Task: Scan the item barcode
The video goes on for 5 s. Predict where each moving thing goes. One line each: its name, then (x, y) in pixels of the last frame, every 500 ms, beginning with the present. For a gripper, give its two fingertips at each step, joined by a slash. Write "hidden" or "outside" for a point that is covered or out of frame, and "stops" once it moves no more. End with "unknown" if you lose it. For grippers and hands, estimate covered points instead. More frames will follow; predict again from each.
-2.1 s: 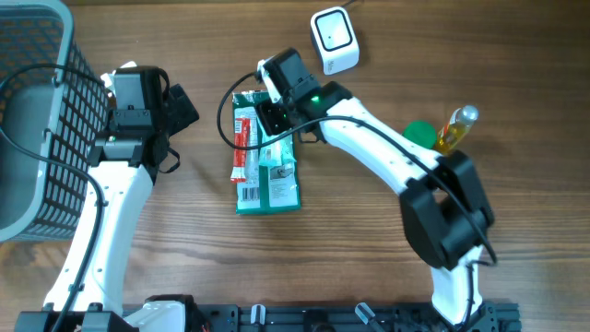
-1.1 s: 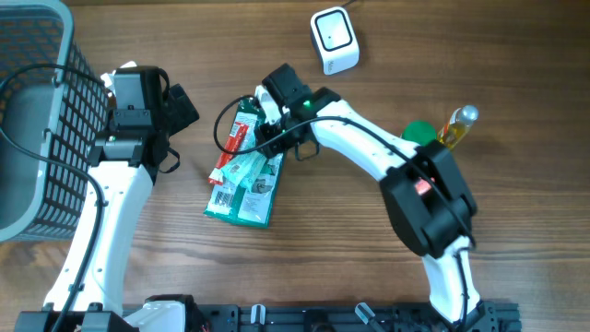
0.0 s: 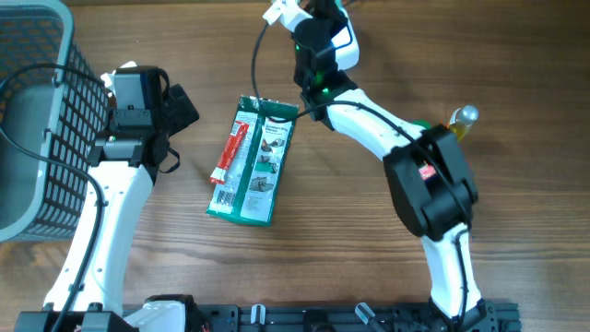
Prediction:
small teal packet: hidden (341, 18) (334, 24) (329, 152) (331, 171) (358, 161) (365, 157) stops
red stick sachet: (230, 152) (230, 152) (230, 152) (230, 152) (230, 152) (230, 152) hidden hidden hidden (275, 148) (283, 165)
green 3M gloves package: (253, 160) (253, 160) (253, 160) (253, 160) (253, 160) (253, 160) (253, 160) (286, 156) (294, 155) stops
robot's right gripper: outside (340, 21)/(340, 20) (324, 30)/(325, 29) (336, 136)/(338, 135) (301, 157)/(305, 158) (339, 164)/(346, 166) (203, 156)/(221, 153) (234, 173)/(256, 170) (263, 175)/(284, 171) (284, 173)/(285, 172) (303, 190)/(323, 168)

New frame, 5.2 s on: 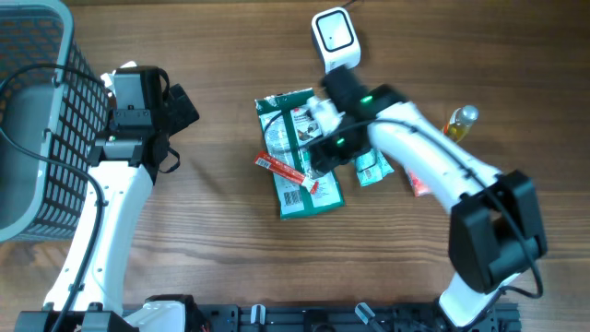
red stick sachet: (286, 172) (291, 172) (302, 162) (337, 89) (367, 27) hidden (369, 187) (368, 202) hidden hidden hidden
robot's right gripper: (311, 167)/(335, 155) (297, 187)/(311, 183) (314, 175)/(315, 175) (366, 29)/(366, 28) (382, 34)/(383, 34) (378, 24)/(378, 24) (369, 168)/(373, 167) (301, 165)/(334, 160) (244, 200)/(276, 186) (253, 188)/(291, 173) (268, 181)/(302, 169)

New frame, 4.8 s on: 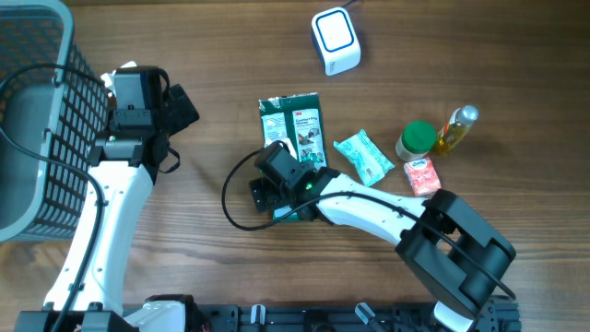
green 3M gloves package: (298, 157) (298, 157) (290, 153) (286, 148) (291, 138) (278, 134) (266, 130) (263, 122) (242, 119) (220, 110) (215, 106)
robot's left gripper: (138, 123)/(180, 99) (138, 123)/(180, 99) (138, 123)/(180, 99) (138, 123)/(180, 99) (138, 123)/(180, 99) (138, 123)/(180, 99) (138, 123)/(180, 99) (138, 123)/(180, 99) (216, 103)/(236, 95) (208, 83)/(208, 83) (214, 83)/(214, 83)
robot's right gripper: (258, 190)/(295, 175) (292, 174)/(329, 168) (293, 176)/(320, 173) (280, 174)/(315, 172) (295, 131)/(296, 131) (287, 151)/(288, 150) (285, 151)/(286, 150) (279, 156)/(280, 155) (253, 144)/(254, 143) (295, 120)/(297, 109) (257, 151)/(252, 139)

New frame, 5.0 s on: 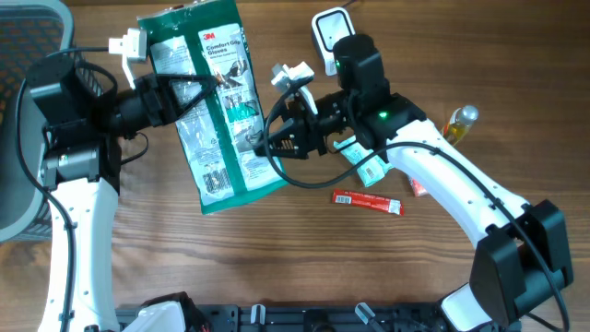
green 3M gloves package: (215, 106) (256, 86) hidden (290, 4) (286, 24) (296, 59) (332, 117) (332, 146) stops
robot's left gripper: (214, 83)/(214, 83) (191, 70)/(203, 59) (150, 92)/(165, 62) stops
robot's right gripper: (257, 151)/(252, 139) (256, 130)/(256, 129) (293, 43)/(293, 43) outside (318, 31)/(318, 30) (311, 55)/(311, 55) (326, 149)/(344, 141) (304, 125)/(345, 114) (296, 92)/(339, 79) (480, 145)/(556, 133) (441, 163)/(501, 154)

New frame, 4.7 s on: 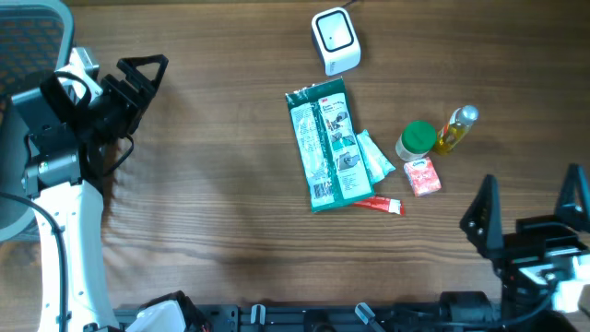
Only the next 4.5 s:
robot's left gripper: (149, 92)/(164, 62) (149, 92)/(164, 62) (149, 92)/(164, 62) (151, 97)/(167, 67) (174, 158)/(214, 169) (133, 170)/(199, 199) (135, 168)/(180, 162) (155, 175)/(204, 175) stops
robot's right gripper: (489, 174)/(570, 163) (416, 173)/(467, 165) stops

